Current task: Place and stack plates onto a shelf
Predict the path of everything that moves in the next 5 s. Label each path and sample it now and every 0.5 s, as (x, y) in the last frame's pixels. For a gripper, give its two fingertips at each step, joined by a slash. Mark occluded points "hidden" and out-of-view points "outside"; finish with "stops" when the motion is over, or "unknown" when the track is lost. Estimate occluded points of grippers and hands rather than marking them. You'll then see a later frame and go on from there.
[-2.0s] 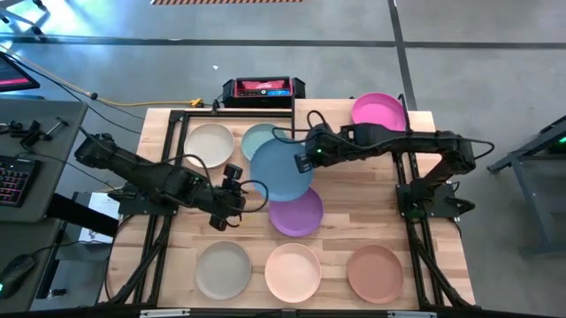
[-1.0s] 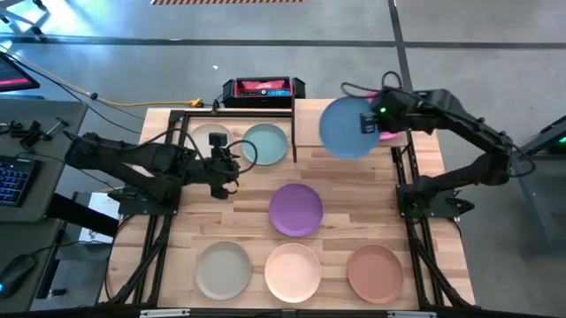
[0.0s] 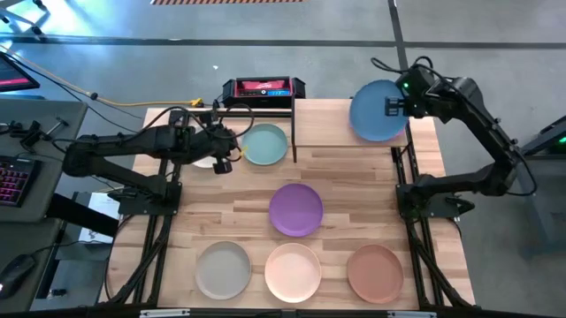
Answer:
robot's left gripper: (232, 131)/(234, 139) (229, 126)/(232, 134) (229, 126)/(231, 134) (228, 127)/(230, 134) (225, 123)/(228, 130) (225, 121)/(228, 129) (225, 121)/(228, 129) (224, 122)/(227, 129) (216, 130)/(220, 136) (217, 138)/(221, 144) (214, 152)/(218, 157)
robot's right gripper: (408, 107)/(408, 107) (412, 104)/(412, 104) (409, 102)/(413, 102) (399, 106)/(402, 106) (353, 118)/(356, 117) (342, 124)/(344, 123) (351, 123)/(354, 123) (342, 133)/(345, 132) (332, 142)/(335, 141) stops

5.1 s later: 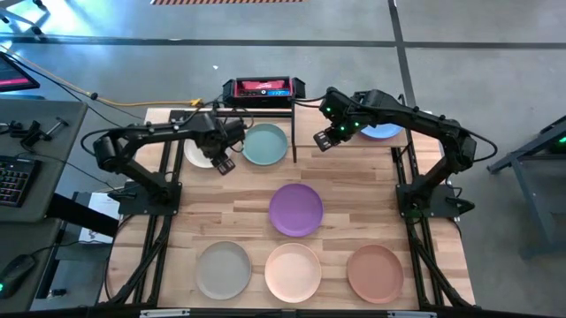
white plate: (209, 146) (209, 146) (208, 146) (206, 146) (200, 145) (210, 131) (227, 119) (243, 109) (255, 113) (267, 116) (275, 118)
robot's left gripper: (212, 155)/(216, 160) (213, 163)/(217, 168) (211, 167)/(215, 172) (211, 166)/(212, 168) (208, 167)/(208, 168) (216, 154)/(216, 154) (223, 137)/(223, 137) (231, 134)/(231, 134) (242, 134)/(242, 134) (244, 136)/(244, 136) (251, 134)/(251, 134)
robot's right gripper: (328, 141)/(331, 140) (328, 141)/(331, 140) (328, 141)/(331, 140) (328, 140)/(330, 139) (328, 140)/(330, 138) (327, 139)/(330, 137) (324, 136)/(329, 134) (308, 123)/(314, 120) (296, 97)/(300, 94) (300, 104)/(305, 101) (299, 110)/(303, 108)

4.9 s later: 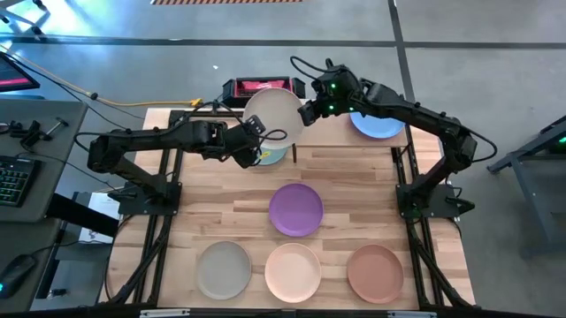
white plate: (274, 118) (278, 117) (279, 117) (283, 117) (297, 116) (320, 113) (345, 107) (364, 107) (374, 107) (380, 108) (381, 110)
robot's left gripper: (250, 134)/(250, 134) (253, 132)/(253, 132) (256, 132)/(255, 133) (257, 130)/(255, 134) (252, 130)/(251, 138) (239, 127)/(241, 135) (237, 127)/(238, 134) (236, 127)/(238, 134) (236, 125)/(237, 133) (238, 121)/(240, 128) (238, 121)/(240, 128)
robot's right gripper: (299, 110)/(303, 108) (301, 114)/(306, 112) (304, 113)/(304, 113) (307, 111)/(307, 111) (319, 108)/(319, 108) (351, 105)/(351, 105) (375, 101)/(375, 101) (387, 111)/(387, 111) (399, 117)/(399, 117) (402, 119)/(402, 119) (404, 122)/(404, 122)

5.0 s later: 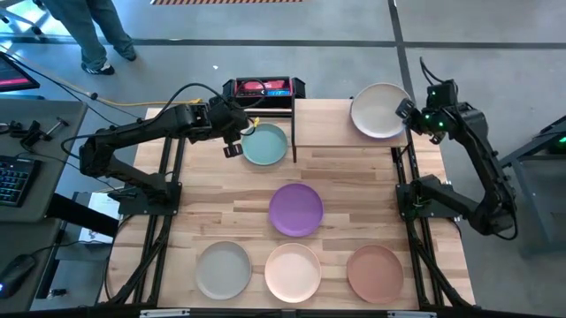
robot's left gripper: (238, 121)/(240, 128) (238, 121)/(240, 128) (238, 121)/(240, 128) (238, 121)/(240, 128) (238, 121)/(240, 128) (238, 121)/(240, 128) (238, 121)/(240, 128) (238, 121)/(240, 128) (238, 121)/(240, 128) (242, 118)/(243, 126) (249, 134)/(251, 142)
robot's right gripper: (404, 122)/(404, 122) (403, 122)/(403, 122) (402, 122)/(402, 122) (402, 122)/(402, 122) (400, 120)/(403, 122) (394, 118)/(402, 124) (395, 121)/(406, 127) (388, 126)/(399, 129) (377, 149)/(383, 147) (369, 162)/(372, 158) (346, 180)/(342, 173)

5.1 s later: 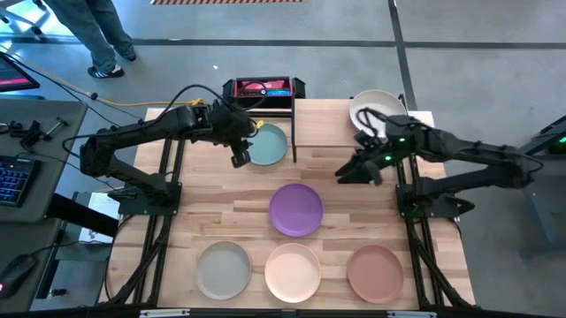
purple plate: (295, 209) (295, 209) (295, 209) (295, 209) (295, 209) (295, 209) (295, 209) (296, 209) (299, 208) (302, 205) (310, 203)
robot's left gripper: (249, 137)/(252, 144) (248, 147)/(251, 153) (249, 168)/(250, 175) (247, 180)/(248, 187) (246, 186)/(247, 193) stops
robot's right gripper: (338, 181)/(336, 175) (323, 213)/(320, 201) (315, 229)/(311, 215) (314, 241)/(308, 226) (313, 238)/(307, 224) (312, 236)/(307, 222) (311, 234)/(308, 225) (313, 234)/(310, 228) (311, 230)/(311, 229) (312, 227)/(312, 227) (313, 223)/(313, 223)

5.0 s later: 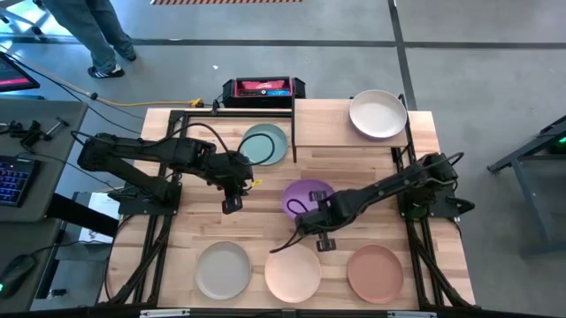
purple plate: (310, 203) (321, 193) (320, 164) (322, 141) (327, 123) (345, 96) (359, 80) (382, 89) (388, 105) (379, 113) (378, 113)
robot's left gripper: (246, 186)/(247, 194) (246, 186)/(247, 194) (246, 186)/(247, 194) (246, 186)/(247, 194) (246, 186)/(247, 194) (247, 178)/(248, 185) (247, 171)/(249, 179) (246, 157)/(248, 164) (244, 150)/(247, 157) stops
robot's right gripper: (313, 223)/(313, 223) (324, 215)/(324, 215) (321, 194)/(321, 194) (316, 167)/(316, 167) (318, 143)/(318, 143) (333, 120)/(333, 120) (346, 102)/(346, 102) (364, 101)/(364, 101) (377, 127)/(377, 127) (369, 130)/(369, 130) (366, 130)/(368, 129)

